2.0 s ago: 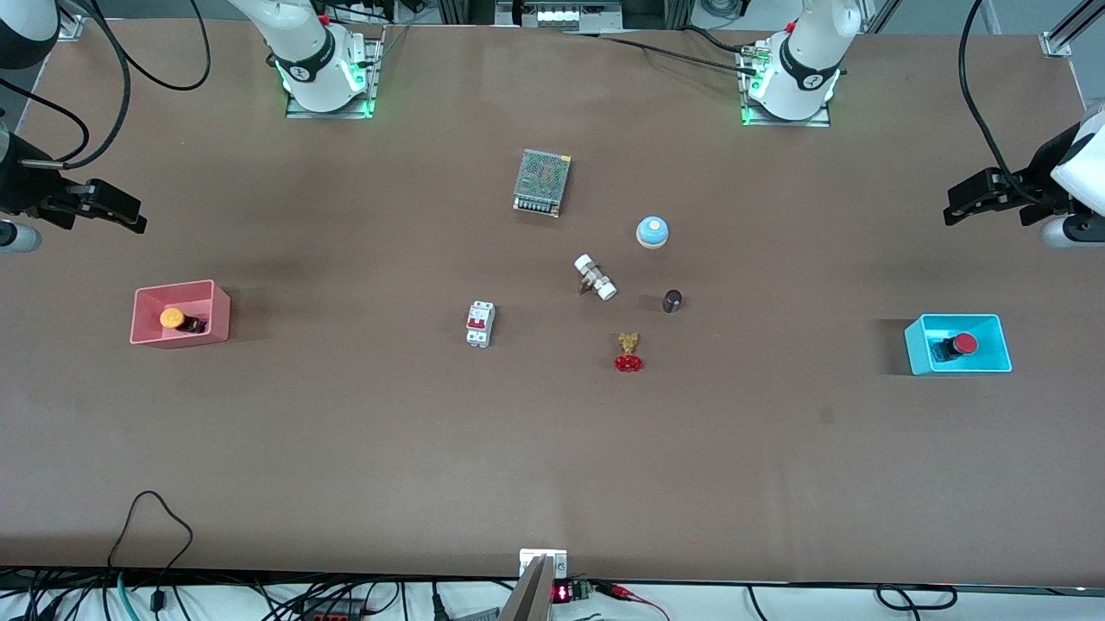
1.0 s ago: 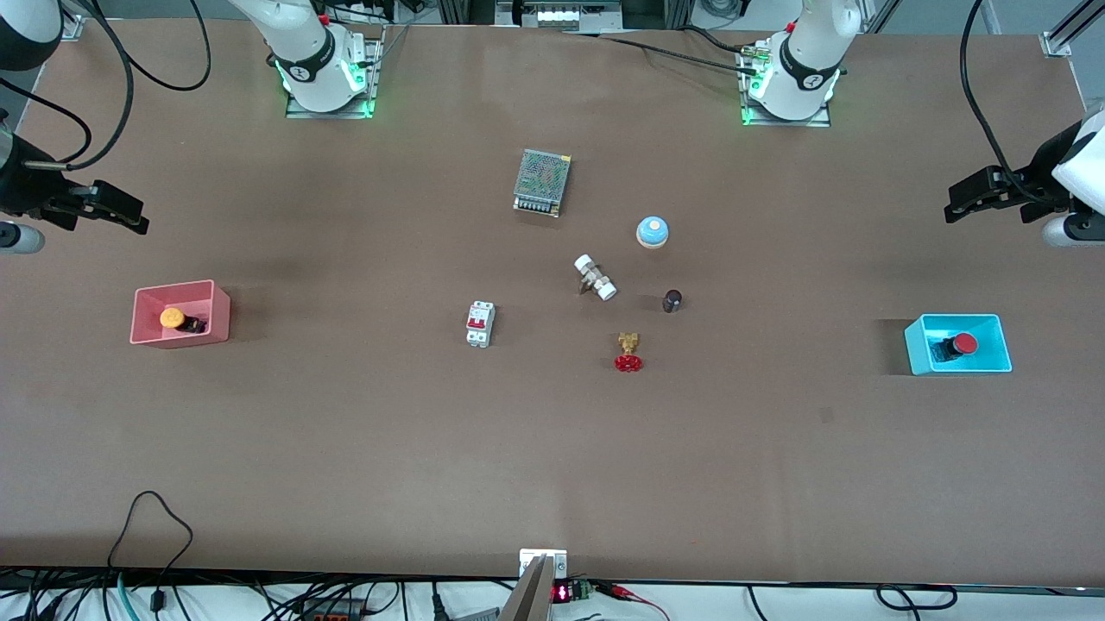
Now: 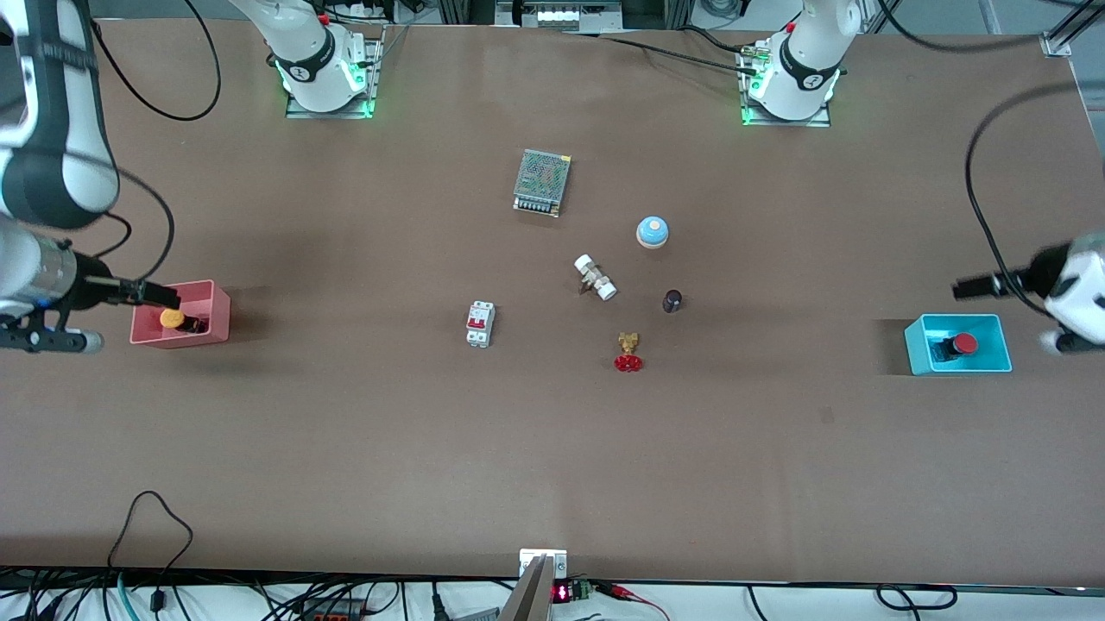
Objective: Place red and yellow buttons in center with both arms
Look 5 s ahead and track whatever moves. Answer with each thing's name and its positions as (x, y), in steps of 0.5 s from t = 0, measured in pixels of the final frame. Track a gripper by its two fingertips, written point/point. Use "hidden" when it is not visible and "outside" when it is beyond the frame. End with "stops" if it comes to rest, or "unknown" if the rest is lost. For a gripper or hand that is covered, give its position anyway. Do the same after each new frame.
yellow push button: (181, 321) (181, 321) (181, 321) (181, 321) (181, 321) (181, 321) (181, 321) (181, 321) (167, 316) (149, 311) (240, 318)
red push button: (958, 347) (958, 347) (958, 347) (958, 347) (958, 347) (963, 347) (995, 341) (934, 337) (843, 330) (750, 323) (744, 321)
robot's left gripper: (957, 292)/(1015, 285) (979, 336)/(1035, 336) (949, 350)/(1001, 353) (942, 346)/(991, 349) (943, 348)/(977, 350) (949, 352)/(968, 353) (990, 348)/(1012, 350) (929, 341)/(950, 347) (817, 332)/(835, 338) (743, 326)/(760, 331) (727, 322)/(744, 326)
robot's right gripper: (119, 299)/(174, 304) (133, 323)/(183, 321) (140, 327)/(189, 324) (144, 326)/(193, 321) (149, 324)/(197, 319) (153, 324)/(195, 319) (161, 324)/(192, 319) (167, 323)/(188, 320) (167, 316)/(188, 313) (128, 312)/(153, 307) (281, 318)/(304, 313)

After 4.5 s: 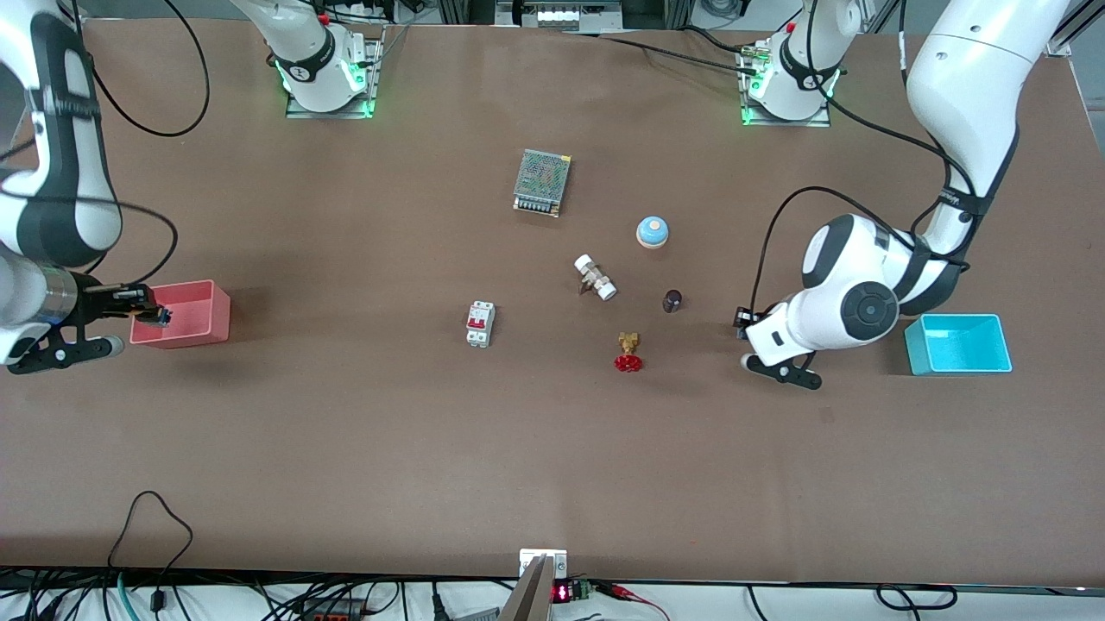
yellow push button: (149, 310) (241, 318) (334, 325) (394, 330) stops
robot's left gripper: (743, 326)/(760, 331) (727, 322)/(744, 326) (717, 321)/(755, 326) (728, 328)/(773, 333) (803, 325)/(860, 327) (897, 289)/(963, 286) (900, 282)/(967, 285) (920, 265)/(986, 266) (919, 235)/(987, 238) (907, 222)/(977, 226) (906, 223)/(976, 227)
robot's right gripper: (128, 312)/(153, 307) (283, 318)/(306, 313) (366, 323)/(388, 324) (377, 327)/(397, 331) (372, 327)/(403, 333) (351, 341)/(400, 351) (259, 323)/(317, 332) (94, 286)/(160, 291) (64, 243)/(129, 244) (72, 212)/(137, 213) (56, 213)/(122, 215)

